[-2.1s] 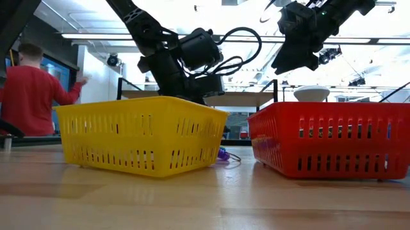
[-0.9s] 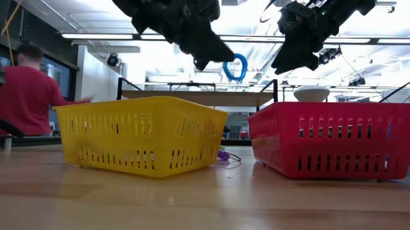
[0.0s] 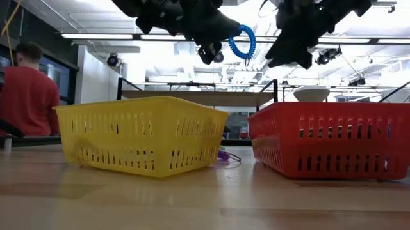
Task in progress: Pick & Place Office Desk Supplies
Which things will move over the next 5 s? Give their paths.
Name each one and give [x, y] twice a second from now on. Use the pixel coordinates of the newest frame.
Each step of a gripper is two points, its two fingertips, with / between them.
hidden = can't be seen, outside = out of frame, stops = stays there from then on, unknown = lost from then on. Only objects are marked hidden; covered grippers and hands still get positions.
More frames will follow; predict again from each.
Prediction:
blue coil keychain: [243, 43] [242, 43] [244, 40] [246, 37] [246, 37] [247, 37] [277, 42] [314, 49] [403, 49] [407, 56] hidden
robot's left gripper: [239, 24]/[238, 20] [239, 24]/[238, 20] [241, 19]/[241, 15] [243, 17]/[242, 13] [243, 16]/[242, 13] [243, 19]/[241, 10] stops
robot's right gripper: [265, 60]/[268, 66] [257, 53]/[254, 57] [248, 37]/[244, 42] [244, 29]/[240, 35] [243, 31]/[242, 33] [243, 31]/[242, 33] [248, 35]/[247, 36] [307, 47]/[305, 50] outside outside outside

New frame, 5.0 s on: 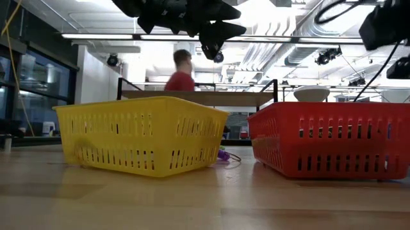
robot's left gripper: [244, 22]/[240, 7] [244, 22]/[240, 7] [244, 22]/[240, 7] [244, 22]/[240, 7] [244, 22]/[240, 8] [244, 22]/[240, 8] [242, 26]/[238, 11] [241, 28]/[237, 14] [223, 58]/[219, 47] [210, 87]/[204, 86] [209, 88]/[205, 89]
robot's right gripper: outside outside outside outside/[409, 87] [358, 46]/[351, 59] [316, 58]/[316, 65] [302, 67]/[305, 72] stops

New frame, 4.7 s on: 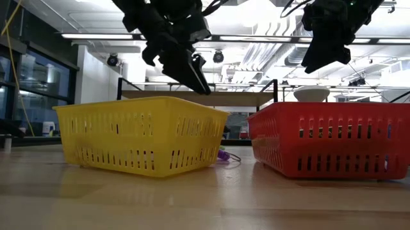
robot's left gripper: [210, 87]/[204, 86] [210, 86]/[206, 88] [230, 98]/[226, 101] [222, 116]/[217, 121] [219, 126]/[215, 130] [216, 133]/[211, 139] [224, 129]/[218, 136] [219, 137]/[212, 144] [218, 139]/[211, 146] [220, 138]/[211, 145] [219, 135]/[208, 141]
robot's right gripper: [302, 66]/[305, 72] [302, 66]/[305, 72] [300, 65]/[303, 71] [297, 62]/[300, 69] [294, 60]/[298, 67] [294, 60]/[297, 66] [292, 58]/[295, 65] stops

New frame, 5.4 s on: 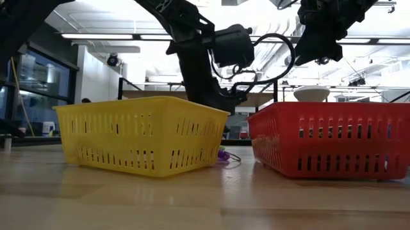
robot's left gripper: [218, 134]/[207, 139] [219, 137]/[209, 143] [216, 141]/[207, 146] [212, 146]/[203, 150] [208, 149]/[200, 152] [205, 150]/[201, 152] [207, 149]/[204, 150] [212, 145]/[209, 146] [216, 136]/[214, 137] [236, 110]/[235, 110] [256, 66]/[256, 64]

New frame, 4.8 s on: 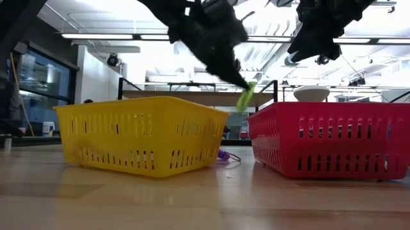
green coil keychain: [245, 98] [260, 73] [274, 58] [277, 55] [282, 44] [290, 26] [293, 19] [295, 17] [295, 17] [301, 15] [357, 10]
robot's left gripper: [249, 84]/[248, 83] [261, 57]/[260, 56] [277, 37]/[276, 36] [277, 38]/[276, 37] [284, 20]/[284, 19] [290, 1]/outside outside outside outside [292, 2]/outside [292, 4]/outside
robot's right gripper: [288, 54]/[291, 61] [287, 53]/[290, 60] [286, 52]/[289, 59] [305, 52]/[304, 62] [304, 35]/[297, 45] [295, 20]/[288, 30] [289, 30]/[283, 39] [292, 24]/[290, 28] [292, 25]/[290, 27] [294, 23]/[292, 25] [349, 27]/[347, 31]

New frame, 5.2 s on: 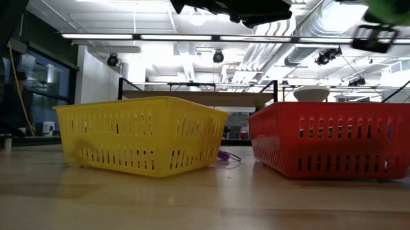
robot's left gripper: [291, 4]/outside [291, 4]/outside [291, 4]/outside [291, 4]/outside [291, 4]/outside [290, 6]/outside [286, 15]/[284, 7] [281, 23]/[279, 16] [280, 24]/[279, 16] [280, 24]/[279, 16] [267, 42]/[264, 35]
robot's right gripper: [402, 13]/[398, 18] outside outside outside outside outside outside [372, 53]/[364, 67] [337, 58]/[334, 69] [334, 59]/[332, 70] [334, 59]/[332, 70]

